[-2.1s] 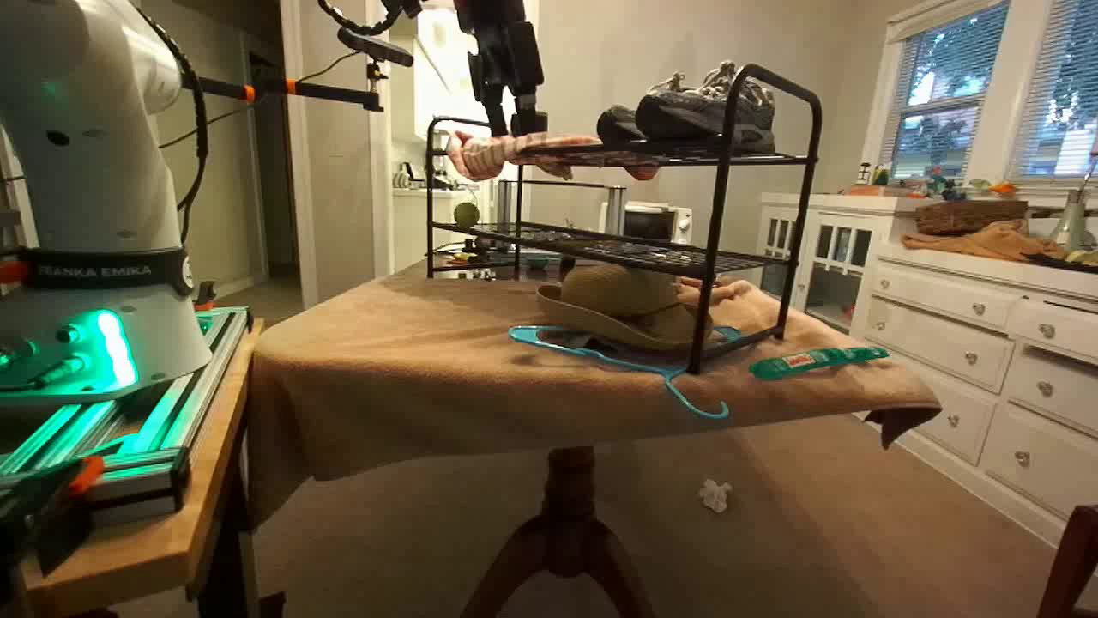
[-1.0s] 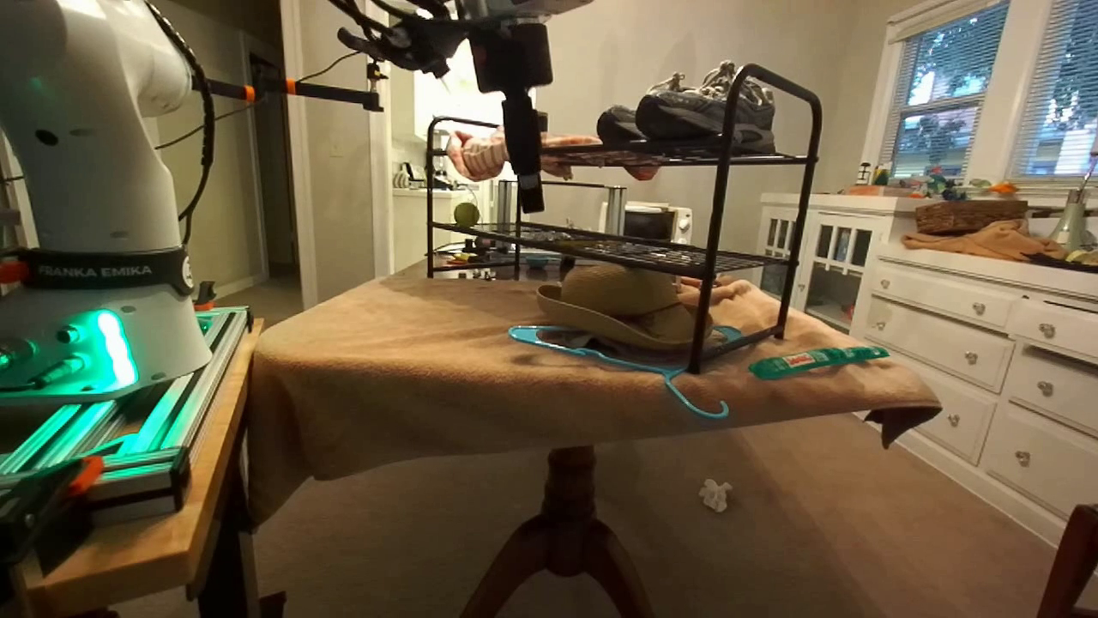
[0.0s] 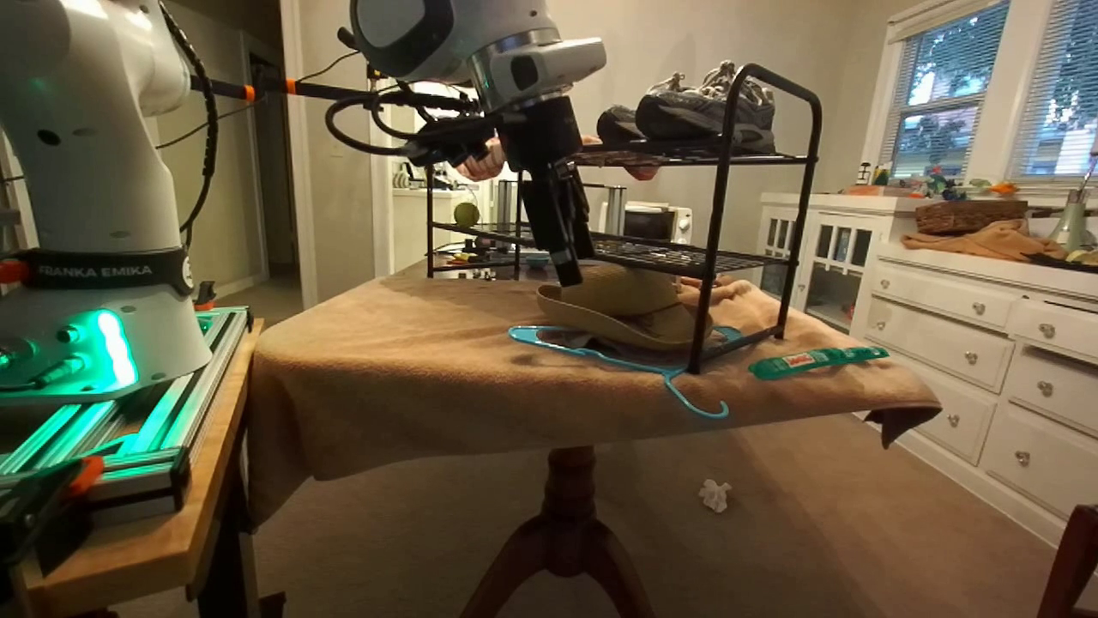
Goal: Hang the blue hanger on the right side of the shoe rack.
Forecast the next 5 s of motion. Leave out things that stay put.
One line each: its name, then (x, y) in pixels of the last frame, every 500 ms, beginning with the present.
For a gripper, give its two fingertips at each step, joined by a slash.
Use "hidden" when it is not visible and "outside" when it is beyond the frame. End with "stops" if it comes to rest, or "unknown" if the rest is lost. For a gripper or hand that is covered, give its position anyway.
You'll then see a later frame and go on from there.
gripper: (575, 283)/(586, 259) (567, 284)/(586, 251) (578, 338)/(610, 293) (606, 382)/(643, 334) (621, 405)/(658, 357) (630, 401)/(667, 354) (650, 412)/(682, 371) (665, 416)/(682, 393) (675, 420)/(693, 396) (680, 417)/(690, 404) (695, 410)/(697, 407)

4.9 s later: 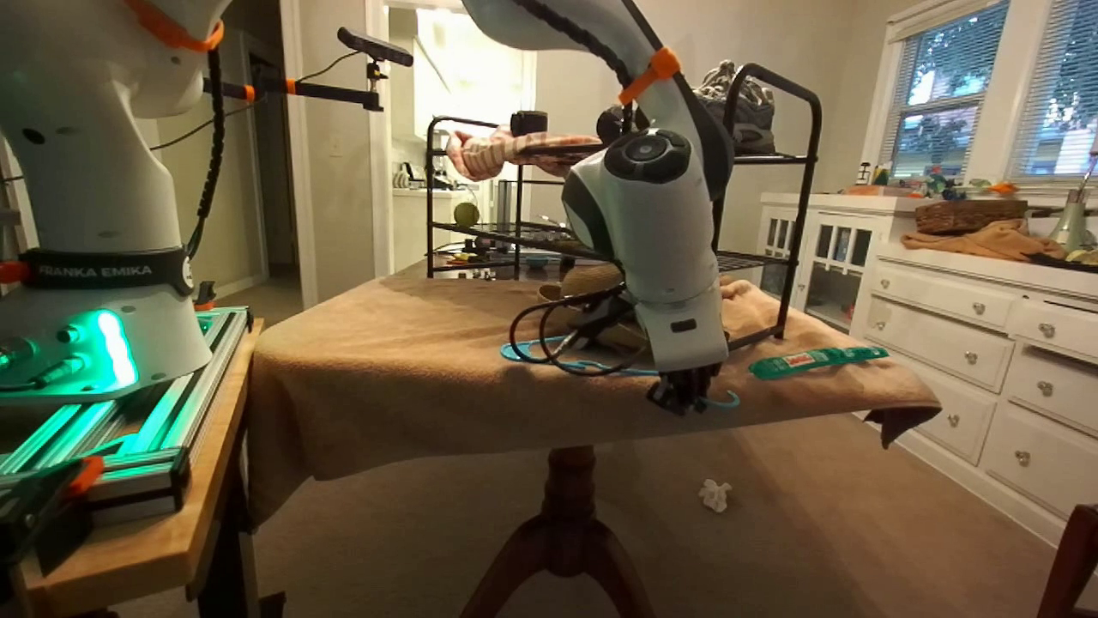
blue plastic hanger: (621, 359) (607, 366) (582, 390) (602, 400) (673, 367) (750, 308) (883, 291) (949, 193) (937, 154) (925, 141) (901, 137)
gripper: (694, 410)/(697, 406) (688, 420)/(691, 416) (679, 438)/(681, 434) (719, 431)/(721, 426) (805, 352)/(804, 347) (882, 238)/(877, 236) (940, 147)/(931, 148) (949, 64)/(939, 67) (902, 51)/(894, 54) (876, 47)/(869, 51) (843, 54)/(837, 58)

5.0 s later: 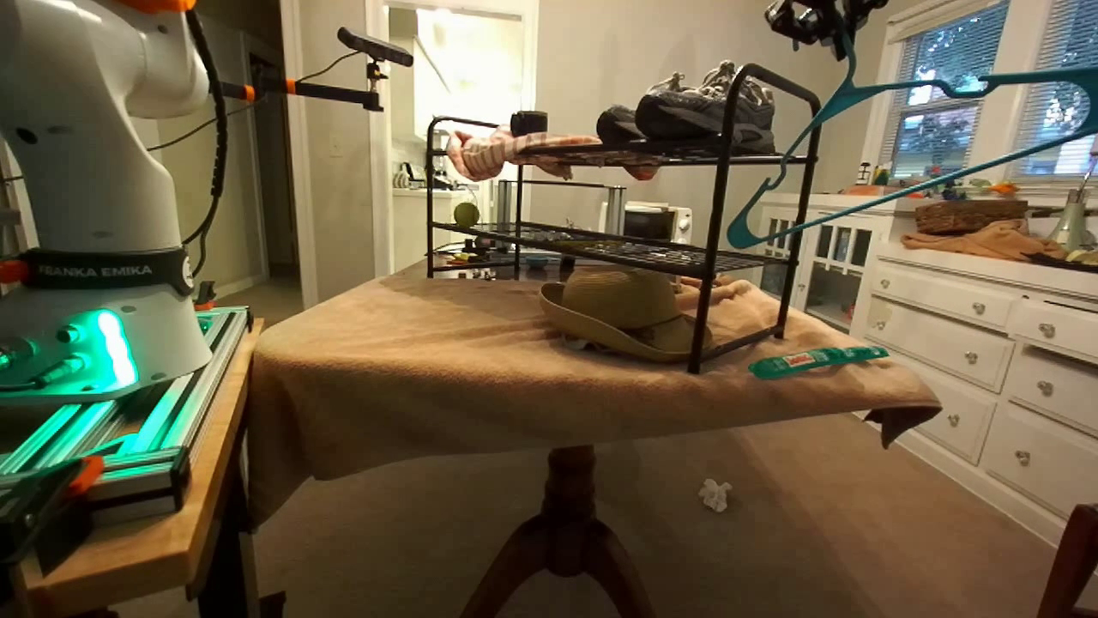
blue plastic hanger: (901, 137) (881, 144) (866, 147) (854, 149) (841, 151) (836, 160) (838, 160) (843, 151) (842, 153) (825, 176) (794, 190)
gripper: (843, 54)/(837, 58) (817, 66)/(812, 69) (806, 77)/(801, 80) (803, 66)/(797, 69) (788, 73)/(783, 75) (783, 83)/(778, 86) (782, 86)/(777, 88) (778, 84)/(773, 87) (785, 85)/(780, 88) (794, 89)/(789, 92) (822, 66)/(787, 90)

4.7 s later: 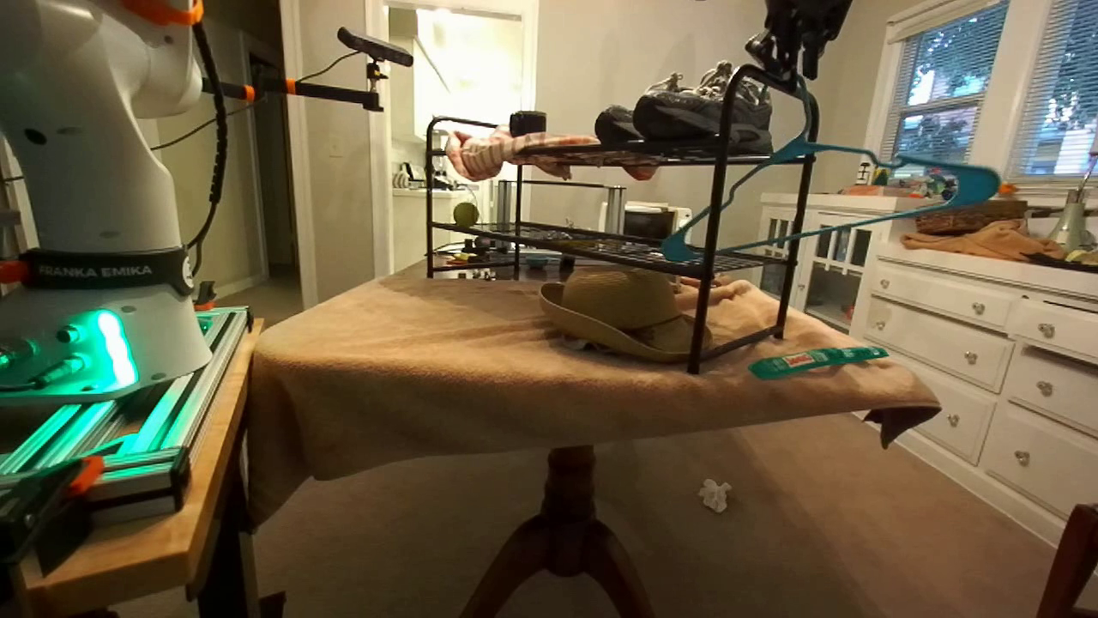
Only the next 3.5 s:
blue plastic hanger: (817, 187) (775, 192) (763, 191) (775, 192) (773, 192) stops
gripper: (806, 80)/(789, 92) (833, 54)/(785, 88) (848, 65)/(794, 103) (921, 23)/(853, 69) outside/(872, 23) outside outside outside

